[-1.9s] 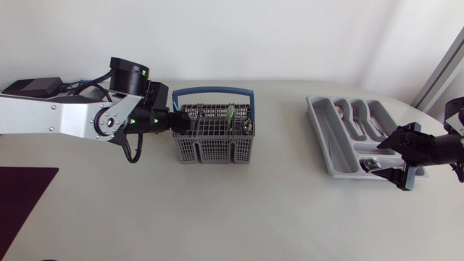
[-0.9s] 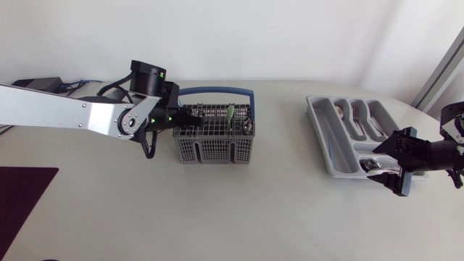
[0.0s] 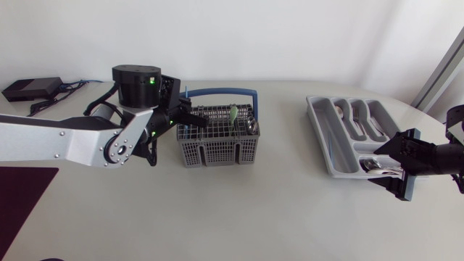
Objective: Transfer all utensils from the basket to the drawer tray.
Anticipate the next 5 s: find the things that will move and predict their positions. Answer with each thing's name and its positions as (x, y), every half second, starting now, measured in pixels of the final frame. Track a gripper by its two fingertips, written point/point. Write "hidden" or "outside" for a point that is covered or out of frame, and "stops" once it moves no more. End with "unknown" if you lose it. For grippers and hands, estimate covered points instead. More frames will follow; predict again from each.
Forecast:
blue chopstick: (186, 116) (190, 92) (205, 82) (227, 91) (247, 99) (282, 111) (317, 124) (356, 139) (386, 151) (360, 139) (334, 136)
robot's left gripper: (191, 98)/(191, 98) (180, 60)/(181, 60) (208, 59)/(209, 58) (235, 63)/(235, 63) (238, 66)/(238, 66) (236, 59)/(239, 58) (202, 4)/outside (207, 59)/(237, 65) (206, 80)/(234, 88) (210, 82)/(239, 92) (211, 83)/(239, 93)
robot's right gripper: (367, 183)/(373, 155) (355, 168)/(367, 140) (299, 136)/(313, 111) (242, 120)/(258, 106) (230, 115)/(236, 110) (230, 117)/(230, 117) (287, 148)/(287, 147) (377, 158)/(377, 157) (392, 164)/(392, 164) (361, 141)/(361, 141) (329, 148)/(332, 148)

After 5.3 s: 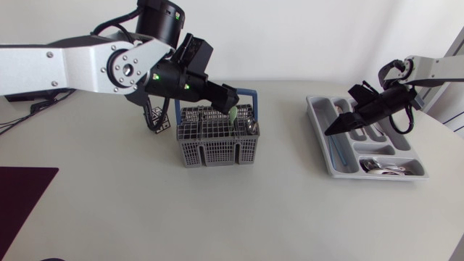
metal spoon: (249, 136) (249, 136) (249, 136) (270, 134) (306, 130) (341, 127) (366, 145) (377, 157) (386, 167) stops
robot's left gripper: (214, 87)/(241, 100) (213, 103)/(237, 120) (210, 114)/(232, 133) (210, 115)/(232, 135) (211, 120)/(232, 143) (212, 121)/(233, 145) (216, 125)/(237, 151) (217, 126)/(237, 152) (217, 124)/(237, 150) (217, 122)/(238, 148) (213, 118)/(235, 143)
robot's right gripper: (323, 136)/(332, 134) (268, 125)/(276, 121) (248, 129)/(251, 128) (247, 127)/(247, 127) (261, 98)/(261, 98) (340, 121)/(340, 121) (402, 141)/(402, 141) (387, 157)/(402, 153) (352, 123)/(375, 114) (273, 120)/(287, 115) (250, 127)/(256, 125)

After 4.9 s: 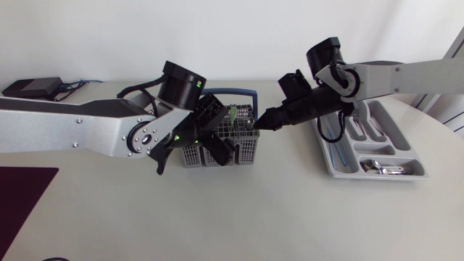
metal spoon: (248, 131) (248, 131) (246, 125) (260, 100) (329, 115) (382, 149) (391, 167) stops
robot's left gripper: (214, 118)/(235, 143) (213, 117)/(234, 142) (213, 117)/(234, 142) (209, 131)/(228, 154) (204, 124)/(225, 146) (206, 125)/(227, 148) (208, 127)/(229, 150) (208, 127)/(228, 150) (208, 128)/(228, 151) (207, 124)/(227, 147) (205, 124)/(225, 144)
robot's right gripper: (253, 128)/(260, 126) (245, 129)/(247, 129) (247, 119)/(247, 119) (261, 93)/(261, 93) (333, 96)/(333, 96) (391, 140)/(391, 140) (388, 160)/(395, 157) (365, 141)/(391, 129) (272, 122)/(295, 113) (235, 124)/(253, 121) (228, 118)/(239, 116)

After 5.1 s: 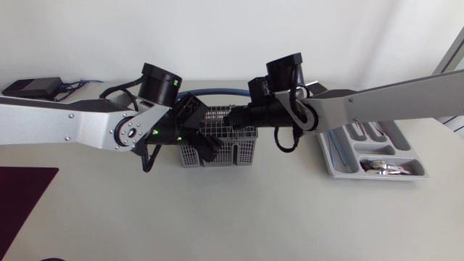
light green spoon: (231, 123) (231, 123) (231, 123) (231, 122) (244, 114) (325, 127) (389, 145) (412, 161) hidden (384, 172) (384, 172)
robot's left gripper: (204, 124)/(225, 144) (204, 123)/(225, 143) (204, 123)/(225, 143) (205, 124)/(225, 144) (206, 125)/(227, 145) (205, 128)/(226, 149) (201, 130)/(222, 151) (189, 125)/(211, 147) (159, 120)/(182, 137) (146, 126)/(169, 140) (159, 134)/(175, 146)
robot's right gripper: (227, 118)/(238, 116) (227, 113)/(233, 112) (228, 113)/(228, 113) (225, 108)/(225, 108) (236, 89)/(236, 89) (306, 79)/(307, 79) (393, 133)/(393, 133) (397, 155)/(397, 154) (383, 161)/(410, 149) (344, 147)/(373, 130) (277, 146)/(286, 140)

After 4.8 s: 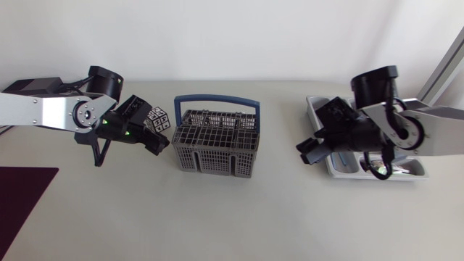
robot's left gripper: (152, 131)/(171, 143) (165, 136)/(180, 147) (168, 142)/(182, 155) (163, 140)/(181, 155) (160, 140)/(179, 154) (150, 121)/(171, 137) (154, 131)/(175, 149) (162, 138)/(182, 158) stops
robot's right gripper: (295, 149)/(314, 137) (263, 140)/(265, 139) (265, 145)/(265, 145) (263, 148)/(263, 148) (264, 152)/(266, 151) (277, 150)/(298, 137) (267, 159)/(290, 143) (263, 153)/(286, 138) (263, 164)/(286, 146) (257, 165)/(279, 146) (258, 162)/(281, 145)

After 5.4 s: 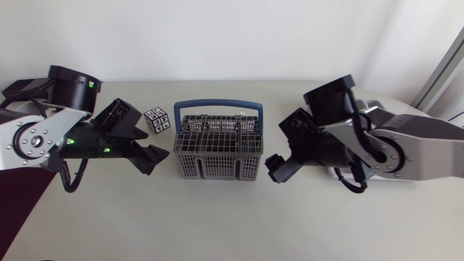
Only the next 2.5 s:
robot's left gripper: (149, 135)/(171, 155) (93, 109)/(129, 131) (48, 114)/(94, 134) (53, 141)/(98, 154) (60, 160)/(101, 164) (57, 158)/(98, 161)
robot's right gripper: (266, 164)/(290, 144) (321, 136)/(355, 119) (364, 135)/(409, 122) (367, 151)/(412, 144) (364, 162)/(405, 162) (364, 162)/(406, 161)

